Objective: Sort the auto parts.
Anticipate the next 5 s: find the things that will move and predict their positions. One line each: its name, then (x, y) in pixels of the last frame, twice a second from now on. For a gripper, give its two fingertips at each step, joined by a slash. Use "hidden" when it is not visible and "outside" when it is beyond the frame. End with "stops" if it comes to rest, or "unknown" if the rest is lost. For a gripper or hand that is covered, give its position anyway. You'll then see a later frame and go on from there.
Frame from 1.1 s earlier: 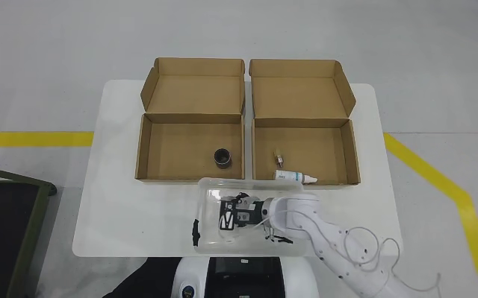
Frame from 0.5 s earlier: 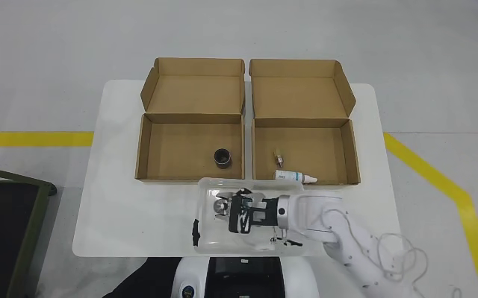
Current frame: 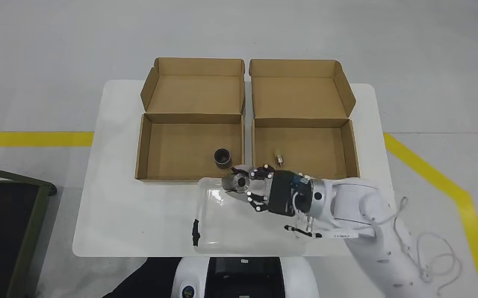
silver metal socket: (235, 182) (268, 146) (273, 133) (260, 136) (232, 149) (214, 154) hidden hidden hidden hidden hidden
robot's right gripper: (227, 191)/(231, 172) (260, 149)/(268, 128) (280, 128)/(292, 106) (259, 137)/(268, 117) (220, 157)/(226, 141) (206, 161)/(211, 147) (194, 160)/(198, 146) (191, 160)/(194, 148) (190, 163)/(193, 151) (193, 163)/(195, 151) (187, 163)/(192, 141)

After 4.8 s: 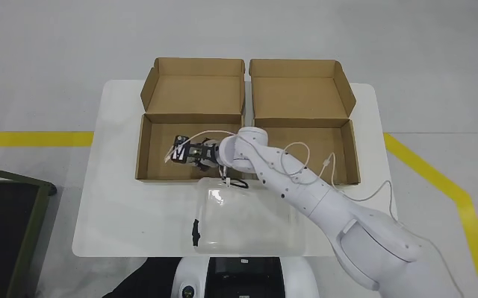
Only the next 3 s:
robot's right gripper: (191, 166)/(194, 145) (183, 168)/(191, 132) (195, 172)/(209, 122) (239, 158)/(266, 110) (293, 159)/(333, 120) (330, 179)/(373, 146) (338, 186)/(382, 156)

